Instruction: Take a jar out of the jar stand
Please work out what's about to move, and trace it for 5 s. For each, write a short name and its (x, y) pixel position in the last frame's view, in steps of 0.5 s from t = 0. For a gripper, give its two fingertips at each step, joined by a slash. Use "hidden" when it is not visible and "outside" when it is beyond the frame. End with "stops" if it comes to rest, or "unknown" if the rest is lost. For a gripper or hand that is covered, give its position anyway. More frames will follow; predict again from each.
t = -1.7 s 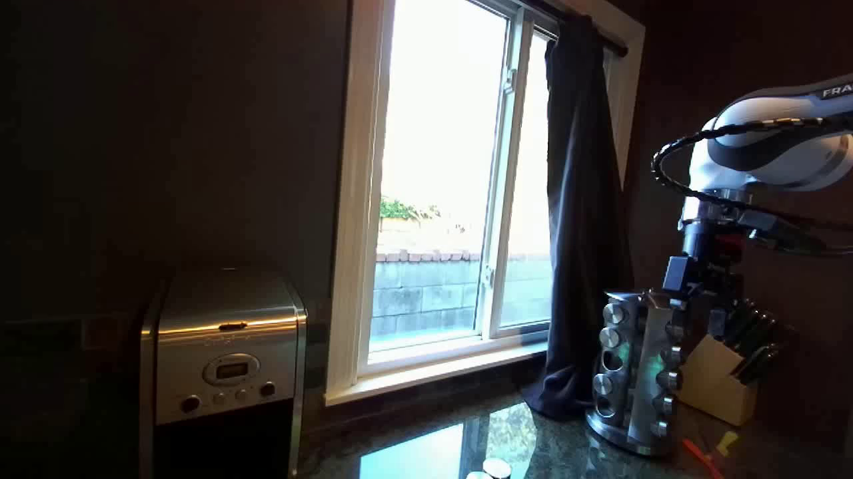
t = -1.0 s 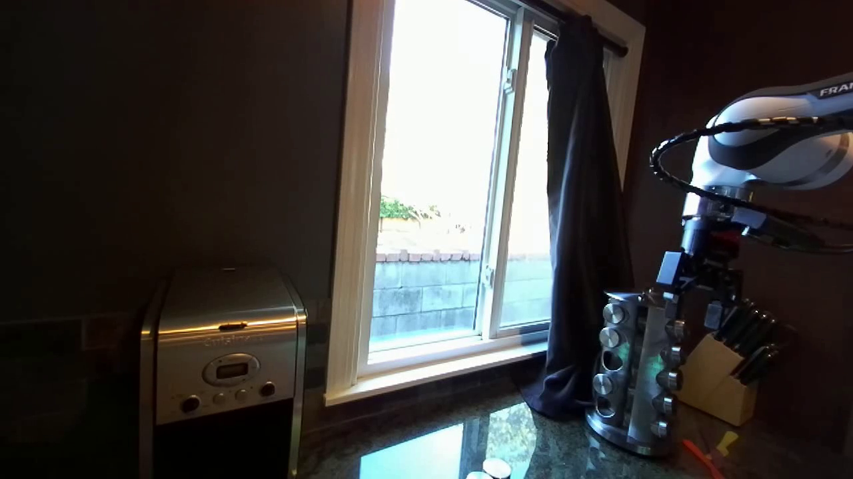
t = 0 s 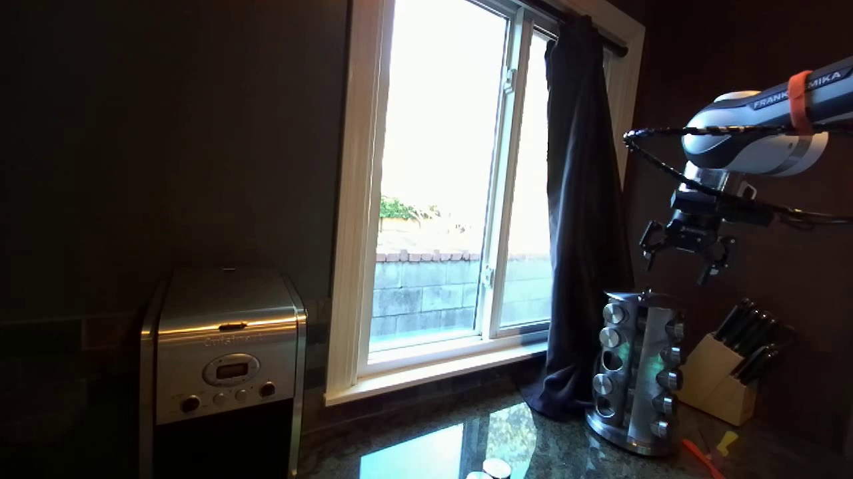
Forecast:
glass spice jar with silver lid: (665, 323) (665, 323) (665, 323) (665, 323) (665, 323) (665, 323) (660, 322) (650, 320) (639, 317) (627, 313) (618, 310)
gripper: (700, 283)/(651, 272) (701, 288)/(654, 279) (685, 285)/(651, 278) (672, 284)/(644, 278) (666, 286)/(640, 280) (659, 292)/(643, 287) (653, 291)/(645, 288) (651, 291)/(646, 288) (649, 290)/(646, 288) (646, 289)/(645, 288) (640, 286)/(641, 284)

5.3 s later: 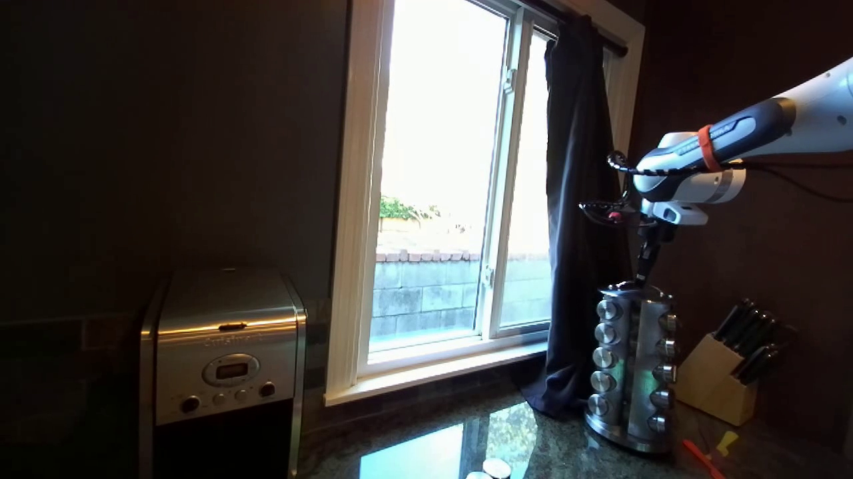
gripper: (640, 287)/(641, 285) (645, 291)/(646, 286) (643, 291)/(645, 278) (650, 278)/(639, 261) (669, 290)/(641, 270) (666, 303)/(627, 285) (648, 292)/(605, 283) (640, 291)/(598, 282) (637, 304)/(597, 292) (637, 316)/(599, 302) (632, 314)/(598, 303)

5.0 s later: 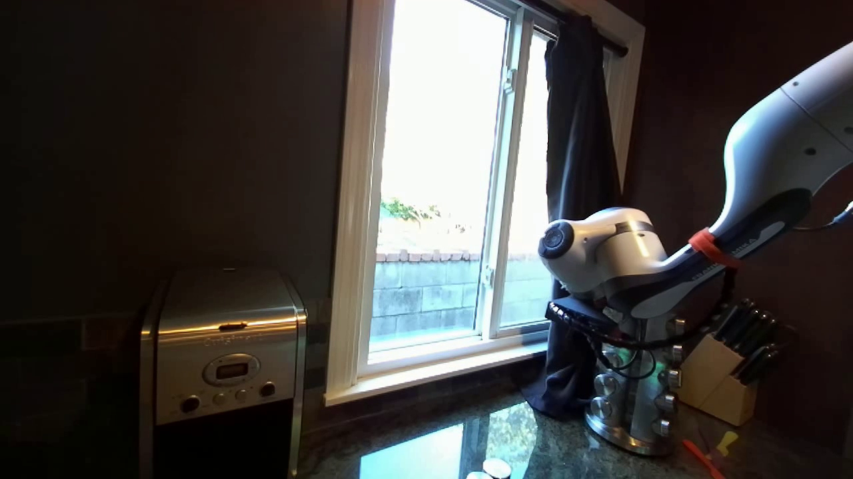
glass spice jar with silver lid: hidden hidden hidden hidden hidden hidden hidden hidden (572, 320) (543, 338) (515, 359)
gripper: (632, 314)/(598, 303) (627, 316)/(605, 310) (623, 316)/(603, 310) (616, 317)/(596, 312) (612, 319)/(591, 314) (615, 319)/(594, 314) (602, 322)/(581, 317) (594, 325)/(571, 321) (589, 314)/(564, 310) (559, 337)/(535, 330) (533, 355)/(510, 347)

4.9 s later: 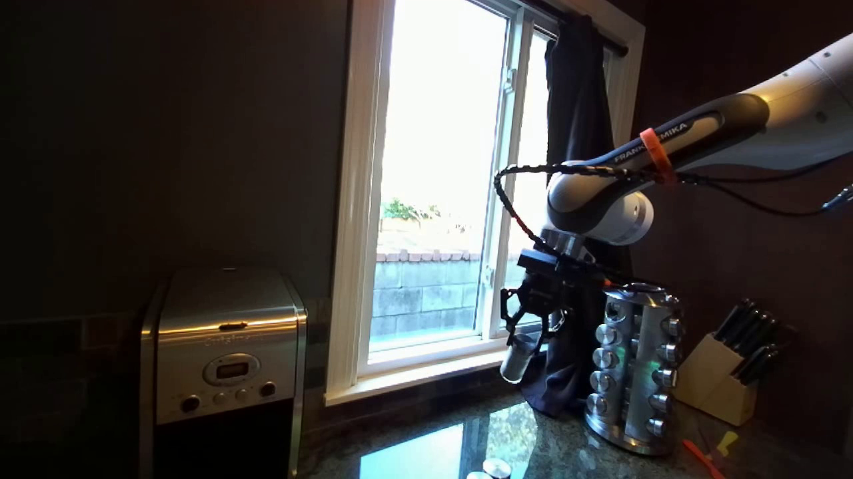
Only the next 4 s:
glass spice jar with silver lid: (517, 358) (508, 360) (478, 387) (459, 424) (460, 453) (466, 466) stops
gripper: (535, 354)/(511, 346) (527, 356)/(503, 347) (491, 378)/(467, 369) (470, 416)/(447, 408) (478, 449)/(454, 447) (482, 456)/(459, 462) (481, 457)/(457, 466) (479, 439)/(438, 456) (466, 386)/(427, 404)

